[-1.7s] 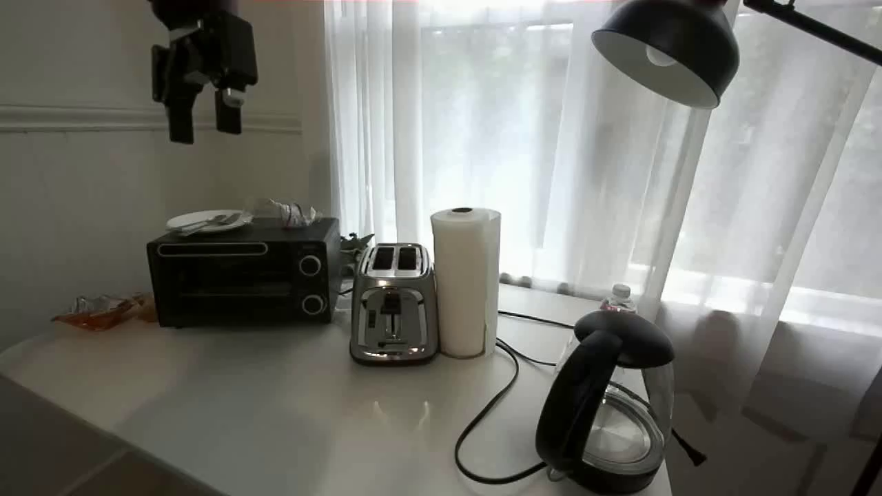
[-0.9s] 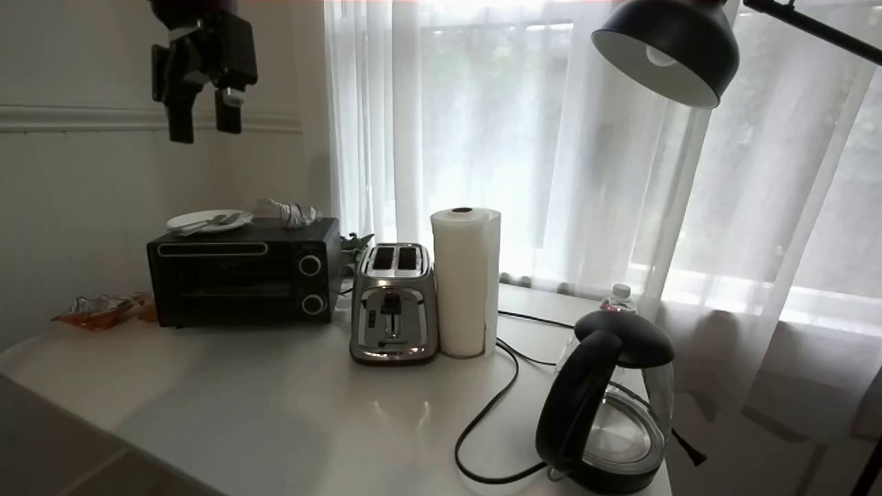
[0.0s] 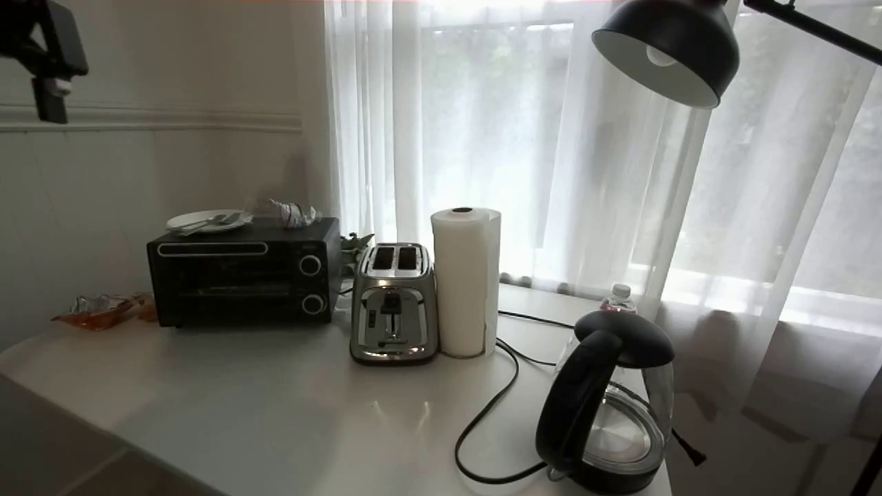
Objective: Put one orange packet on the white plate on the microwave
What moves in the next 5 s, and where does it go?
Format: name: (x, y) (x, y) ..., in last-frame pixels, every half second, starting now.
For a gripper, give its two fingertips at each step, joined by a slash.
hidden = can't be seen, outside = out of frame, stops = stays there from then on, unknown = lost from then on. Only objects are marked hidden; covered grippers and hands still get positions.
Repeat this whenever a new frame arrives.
gripper: (56, 121)/outside outside outside outside outside outside outside outside outside outside outside

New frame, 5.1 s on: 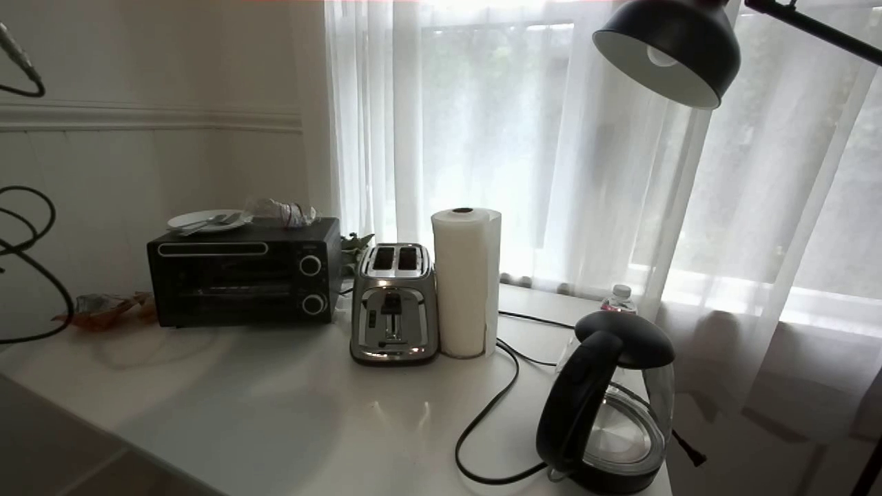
orange and silver snack packet: (96, 313) (96, 313) (96, 313) (96, 313) (97, 313) (98, 313) (97, 312) (89, 309) (82, 286) (75, 262) (73, 237)
gripper: outside (38, 279)/(25, 323) (59, 283)/(57, 325) (79, 287)/(81, 327) (88, 293)/(91, 328) (99, 305)/(100, 318) (100, 308)/(101, 310) (78, 308)/(78, 310) (63, 290)/(62, 292) (59, 268)/(57, 270) (55, 223)/(53, 225)

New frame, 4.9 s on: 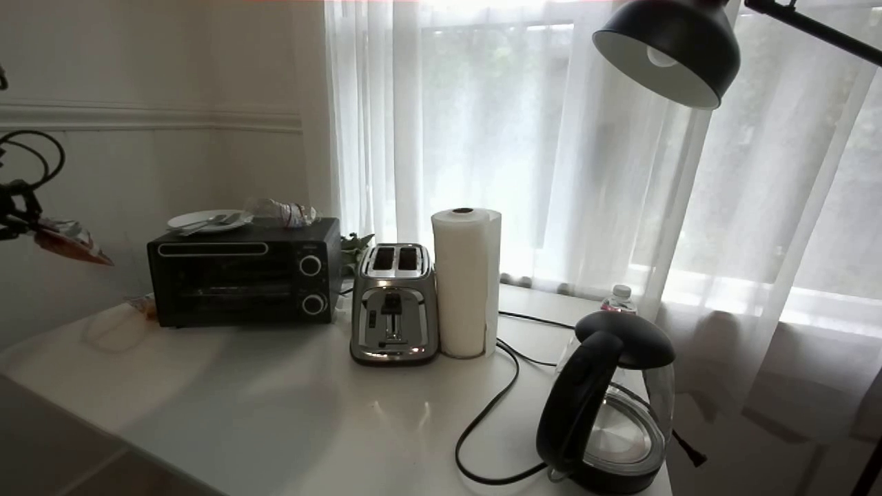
orange and silver snack packet: (69, 241) (103, 213) (137, 184) (169, 170) (189, 184) (196, 199) (194, 207) stops
gripper: (55, 229)/(53, 230) (76, 194)/(75, 195) (123, 167)/(122, 168) (156, 163)/(156, 164) (174, 178)/(174, 179) (178, 184)/(178, 188) (169, 176)/(167, 201) (150, 164)/(136, 204) (141, 170)/(111, 203) (149, 180)/(108, 205) (151, 180)/(110, 204)

